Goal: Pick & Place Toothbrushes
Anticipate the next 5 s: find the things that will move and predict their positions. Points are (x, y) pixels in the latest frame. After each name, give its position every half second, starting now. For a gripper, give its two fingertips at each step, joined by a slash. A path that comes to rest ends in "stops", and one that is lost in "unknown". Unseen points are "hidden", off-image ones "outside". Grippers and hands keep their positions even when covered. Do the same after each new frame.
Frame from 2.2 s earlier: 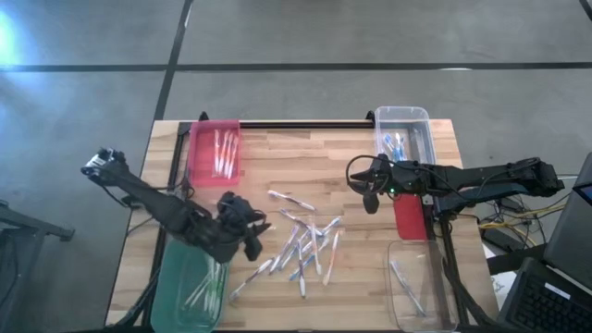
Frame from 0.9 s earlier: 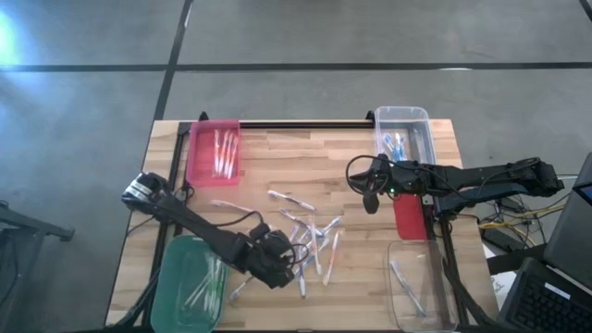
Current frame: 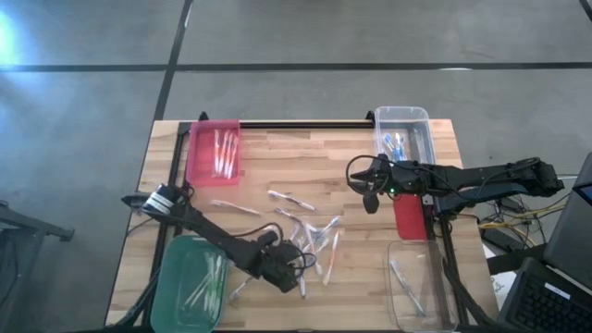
blue wrapped toothbrush: (297, 247) (296, 243) (296, 239) (296, 230) (298, 196) (307, 178) (334, 189) (349, 201) (342, 208) stops
orange wrapped toothbrush: (332, 257) (338, 263) (344, 268) (349, 273) stops
blue wrapped toothbrush: (318, 237) (322, 242) (327, 247) (330, 252) stops
robot's left gripper: (290, 257)/(293, 264) (292, 260)/(292, 262) (288, 254)/(289, 256) (282, 228)/(283, 230) (287, 200)/(288, 202) (290, 179)/(291, 181) (323, 191)/(324, 193) (339, 202)/(339, 204) (334, 211)/(334, 213) (329, 218)/(329, 220) (338, 218)/(338, 220)
robot's right gripper: (347, 183)/(349, 177) (346, 184)/(350, 176) (346, 184)/(349, 176) (346, 183)/(349, 176) (346, 187)/(347, 183) (343, 199)/(342, 196) (345, 206)/(344, 204) (347, 206)/(346, 201) (348, 227)/(344, 219) (345, 226)/(339, 212) (342, 218)/(337, 203)

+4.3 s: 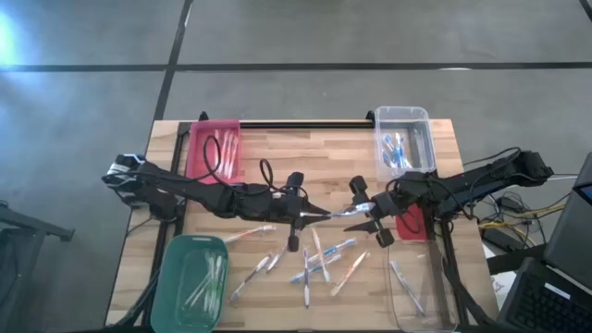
blue wrapped toothbrush: (338, 213) (341, 212) (344, 212) (348, 211) (349, 209) (350, 207) (351, 206) (351, 198) (348, 166) (362, 127) (386, 101)
robot's left gripper: (330, 214)/(330, 216) (337, 222)/(337, 225) (338, 212)/(338, 214) (341, 211)/(341, 213) (342, 210)/(342, 212) (341, 210)/(342, 213) (334, 202)/(336, 215) (286, 188)/(289, 201) (263, 187)/(266, 198) stops
robot's right gripper: (343, 230)/(338, 218) (342, 219)/(337, 203) (342, 218)/(338, 205) (343, 216)/(340, 206) (342, 213)/(340, 209) (341, 212)/(341, 210) (341, 212)/(340, 211) (339, 212)/(339, 210) (335, 175)/(336, 174) (352, 133)/(353, 132) (383, 113)/(384, 112)

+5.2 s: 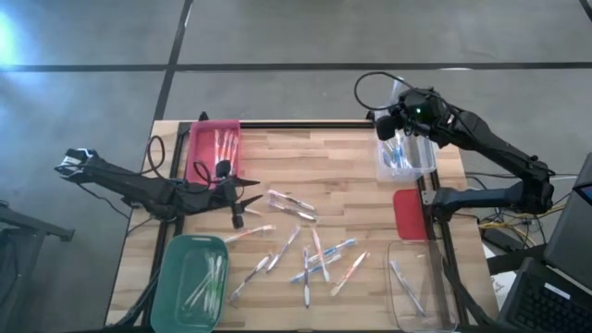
blue wrapped toothbrush: (395, 96) (391, 108) (387, 120) (393, 129) (393, 138) (393, 142) (392, 147) (393, 151) stops
robot's right gripper: (388, 110)/(389, 110) (401, 113)/(402, 113) (400, 125)/(401, 124) (403, 138)/(404, 137) (405, 143)/(406, 143) (402, 150)/(403, 149) (401, 151)/(403, 150) (399, 151)/(406, 147) (393, 137)/(402, 132) (350, 140)/(354, 136) (325, 168)/(327, 164)

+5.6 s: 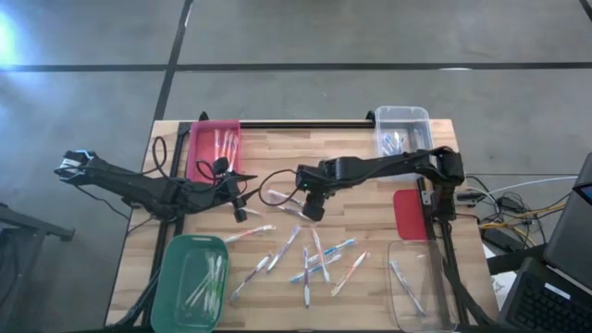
purple wrapped toothbrush: (291, 200) (291, 200) (291, 200) (291, 200) (291, 200) (291, 200) (291, 200) (291, 200) (295, 197) (301, 187) (321, 169)
robot's left gripper: (257, 176)/(261, 187) (257, 176)/(261, 187) (257, 176)/(261, 188) (251, 174)/(255, 185) (219, 141)/(229, 148) (219, 140)/(229, 147) (219, 140)/(230, 148) (219, 140)/(230, 148) (219, 140)/(230, 148) (219, 141)/(230, 148) (250, 169)/(255, 180)
robot's right gripper: (309, 199)/(312, 192) (303, 206)/(306, 197) (299, 207)/(303, 199) (299, 202)/(301, 196) (301, 202)/(303, 197) (304, 205)/(306, 200) (300, 207)/(303, 200) (306, 209)/(309, 203) (308, 206)/(308, 205) (313, 197)/(314, 197) (336, 181)/(337, 180)

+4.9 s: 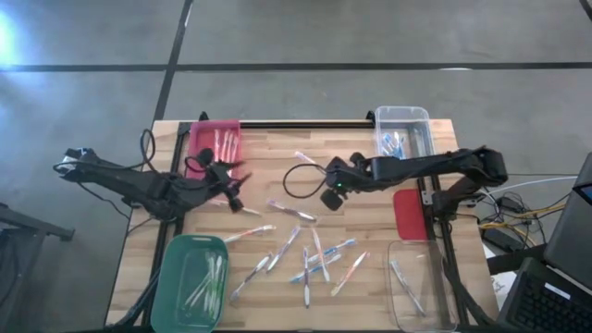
purple wrapped toothbrush: (318, 166) (332, 179) (350, 200) (369, 223) (390, 248) (401, 276) (407, 277) stops
robot's left gripper: (245, 161)/(251, 172) (258, 182)/(260, 194) (262, 199)/(261, 212) stops
robot's right gripper: (331, 181)/(331, 180) (346, 193)/(347, 192) (362, 222)/(362, 221) (385, 243)/(386, 242) (409, 273)/(409, 273) (419, 305)/(420, 305) (433, 305)/(434, 304) (429, 297)/(430, 297) stops

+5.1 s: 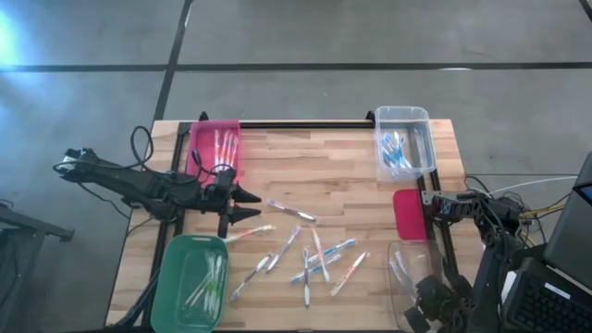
robot's left gripper: (262, 201)/(261, 212) (262, 201)/(261, 212) (262, 202)/(261, 213) (261, 203)/(261, 213) (261, 203)/(261, 213) (262, 203)/(261, 213) (266, 209)/(265, 222) (275, 213)/(274, 226) stops
robot's right gripper: (430, 301)/(435, 297) (435, 308)/(443, 302) (415, 296)/(419, 292) (381, 260)/(383, 258) (358, 229)/(361, 224) (356, 230)/(357, 221) (360, 244)/(359, 237) (356, 266)/(354, 258) (353, 272)/(350, 261) (350, 277)/(348, 269) (349, 280)/(348, 276)

